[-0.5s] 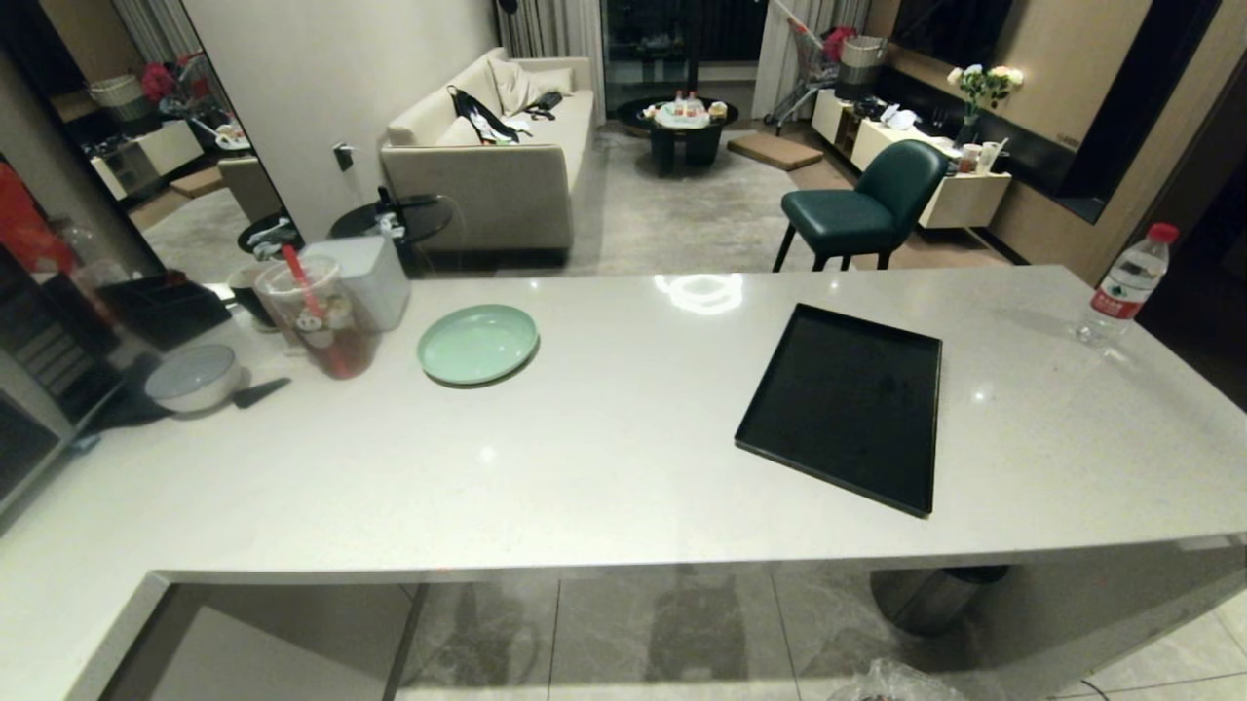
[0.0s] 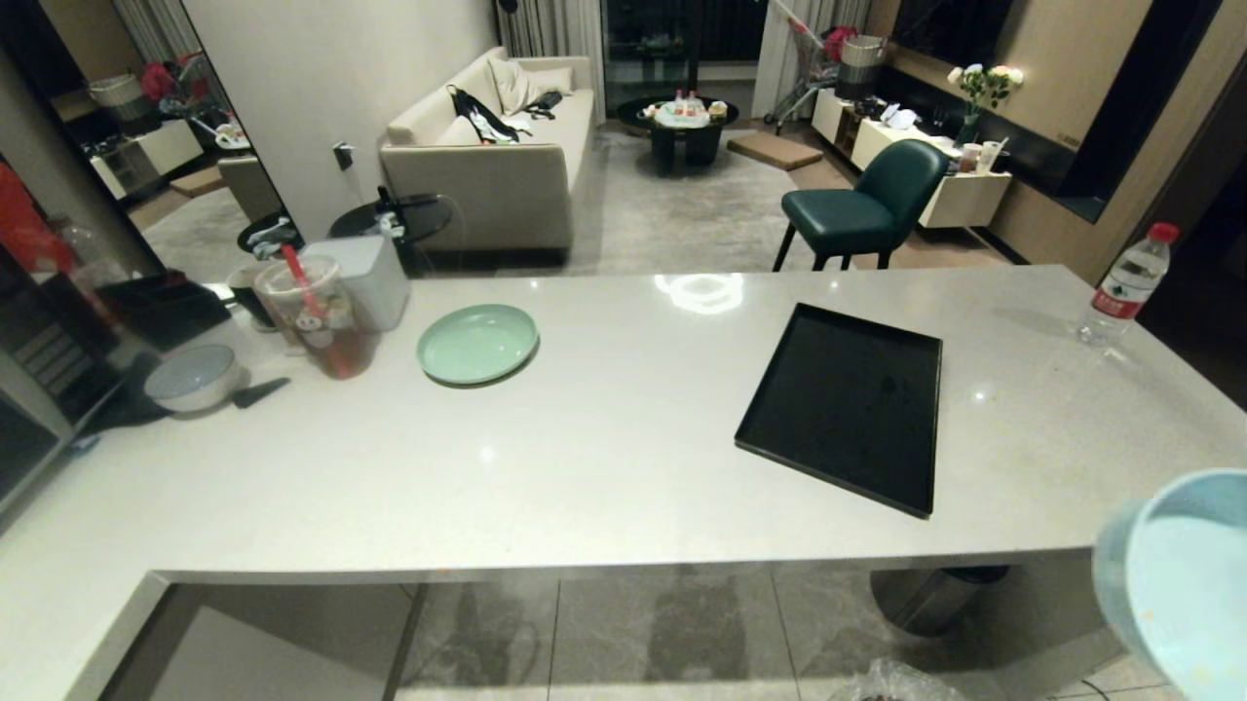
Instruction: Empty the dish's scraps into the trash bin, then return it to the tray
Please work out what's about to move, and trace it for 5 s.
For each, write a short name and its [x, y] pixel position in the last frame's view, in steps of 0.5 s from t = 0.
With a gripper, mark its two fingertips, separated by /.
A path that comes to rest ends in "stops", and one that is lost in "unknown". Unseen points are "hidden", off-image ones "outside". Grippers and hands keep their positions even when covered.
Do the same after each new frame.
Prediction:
light blue bowl: [1204, 594] [1087, 524] [969, 453] [872, 399] [856, 404] [842, 406] stops
robot's right gripper: outside [1014, 384]/[1019, 385] [939, 403]/[943, 404] [911, 410]/[915, 411] [891, 418]/[894, 420] [877, 421]/[880, 422] [865, 417]/[884, 426] [854, 395]/[904, 419] [875, 355]/[946, 378] [956, 395]/[1044, 401] [1131, 497]/[1144, 496]

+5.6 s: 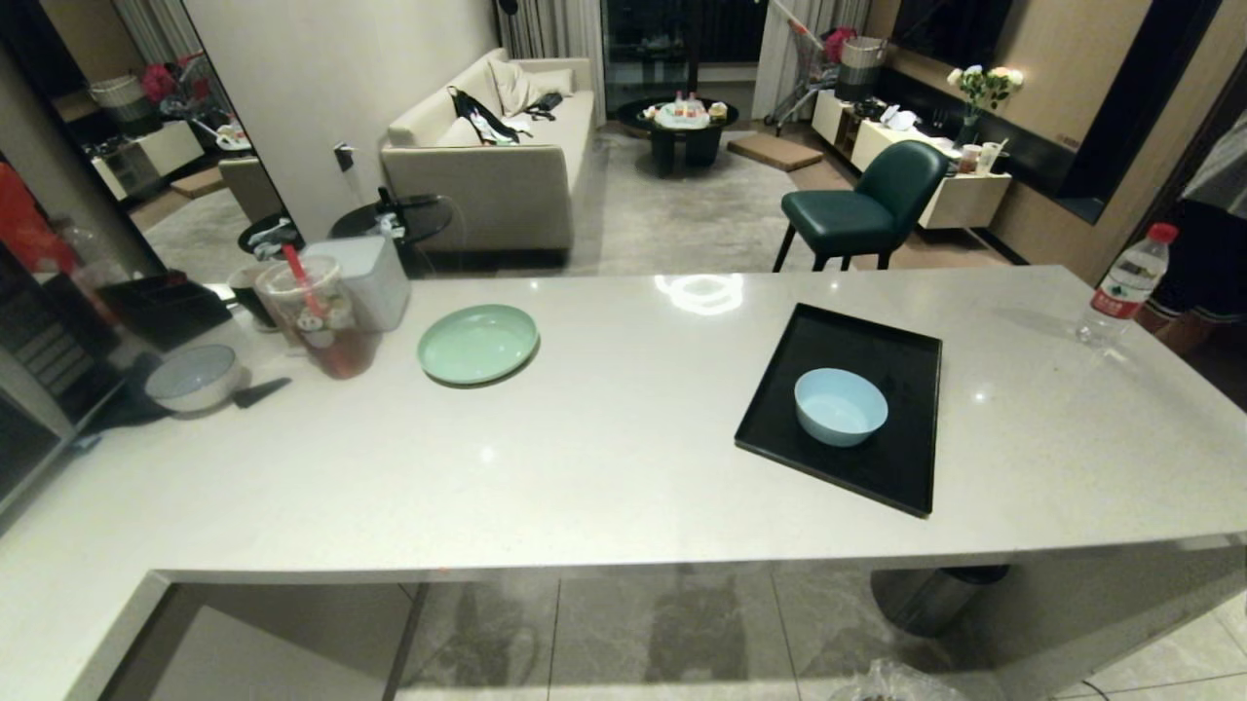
robot's right gripper: [1245, 605]/outside outside outside outside stops

